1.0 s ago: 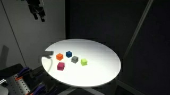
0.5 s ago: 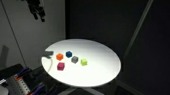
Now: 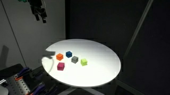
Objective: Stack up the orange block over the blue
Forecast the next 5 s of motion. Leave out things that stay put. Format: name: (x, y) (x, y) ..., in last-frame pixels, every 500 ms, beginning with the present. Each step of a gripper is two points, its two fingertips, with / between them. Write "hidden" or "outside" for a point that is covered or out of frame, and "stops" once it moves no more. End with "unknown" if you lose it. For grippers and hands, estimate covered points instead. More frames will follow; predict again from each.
gripper: (44, 23)/(39, 21) (49, 26)/(43, 22) (52, 31)/(46, 28) (56, 36)/(51, 33) (58, 38)/(53, 35) (58, 39)/(53, 36) (58, 42)/(53, 40) (59, 47)/(53, 44) (60, 50)/(54, 47) (61, 52)/(56, 49) (62, 56)/(57, 52)

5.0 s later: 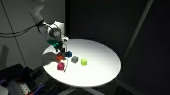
orange block: (60, 57) (60, 57) (60, 55) (62, 51) (65, 49) (67, 50) (68, 50) stops
gripper: (62, 56)/(57, 52) (62, 57)/(58, 54) (62, 55)/(59, 53) (63, 50)/(60, 48) (67, 49)/(64, 47) (69, 49)/(66, 47) (70, 50)/(67, 49) (71, 51)/(67, 48) (71, 48)/(66, 45) (69, 43)/(64, 40) (66, 40)/(61, 37)

